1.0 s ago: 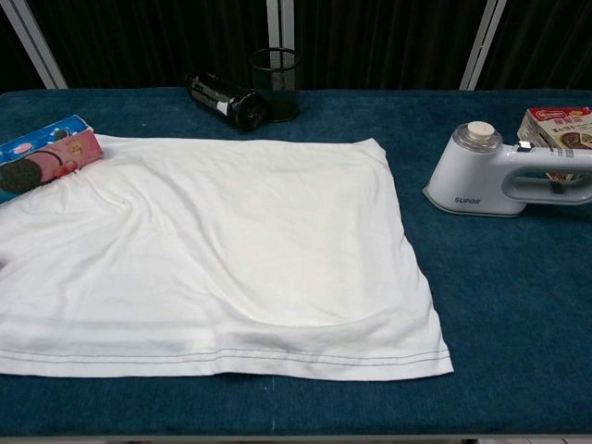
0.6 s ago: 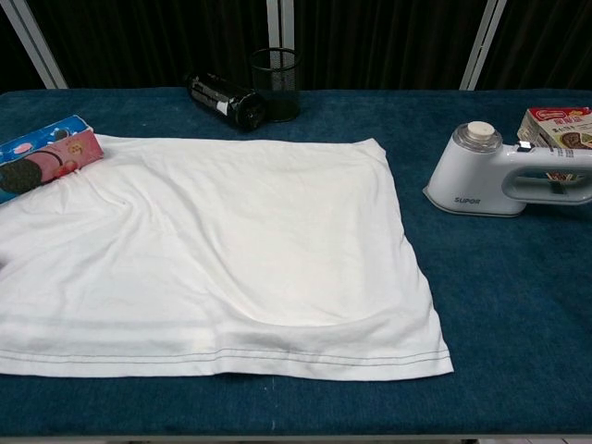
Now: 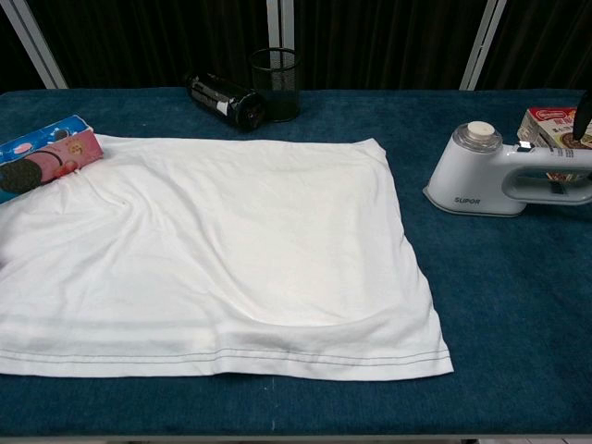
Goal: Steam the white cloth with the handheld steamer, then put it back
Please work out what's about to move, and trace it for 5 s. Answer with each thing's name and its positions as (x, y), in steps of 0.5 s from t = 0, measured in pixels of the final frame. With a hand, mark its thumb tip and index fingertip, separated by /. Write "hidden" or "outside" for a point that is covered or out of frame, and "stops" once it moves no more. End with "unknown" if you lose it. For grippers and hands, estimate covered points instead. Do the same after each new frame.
white handheld steamer: (505, 173) (505, 173) (505, 173) (506, 174) (507, 178) (508, 182) (493, 167) (481, 77) (408, 133) (359, 172) (344, 229)
left robot hand: outside outside outside outside outside outside outside (71, 231)/(138, 158) (123, 255)/(168, 237) (134, 263)/(178, 247) (140, 266)/(182, 250)
right robot hand: (590, 178)/(576, 138) (547, 191)/(535, 151) (537, 202)/(528, 152) (532, 206)/(528, 156) (527, 213)/(526, 161) (518, 219)/(524, 165) (495, 201)/(500, 149) (480, 116)/(491, 50) (409, 167)/(413, 109) (362, 201)/(356, 145) (353, 258)/(334, 198)

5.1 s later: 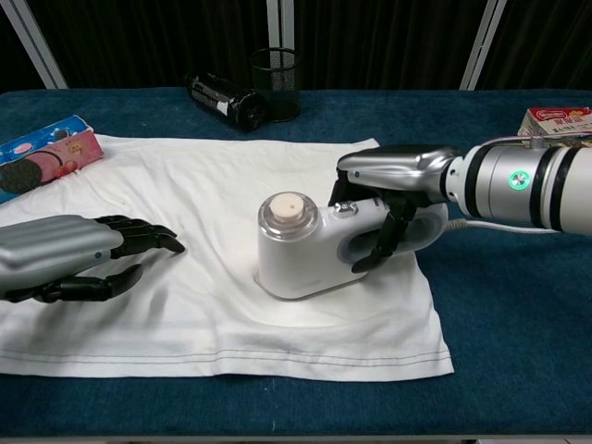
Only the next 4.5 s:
white handheld steamer: (342, 241) (344, 261) (331, 234) (377, 187) (369, 175) (338, 188) (379, 159) (468, 155) (517, 187) (509, 192)
left robot hand: (141, 266)/(183, 250) (143, 266)/(186, 249) (141, 263)/(185, 246) (140, 260)/(185, 242) (140, 255)/(185, 237) (142, 256)/(187, 238) (139, 250)/(186, 230) (112, 216)/(164, 194) (76, 191)/(132, 169) (63, 183)/(119, 161)
right robot hand: (353, 270)/(331, 209) (358, 288)/(331, 224) (342, 263)/(322, 202) (381, 219)/(373, 164) (373, 209)/(367, 152) (344, 220)/(337, 166) (380, 189)/(380, 137) (470, 189)/(475, 132) (533, 221)/(524, 159) (534, 226)/(506, 156)

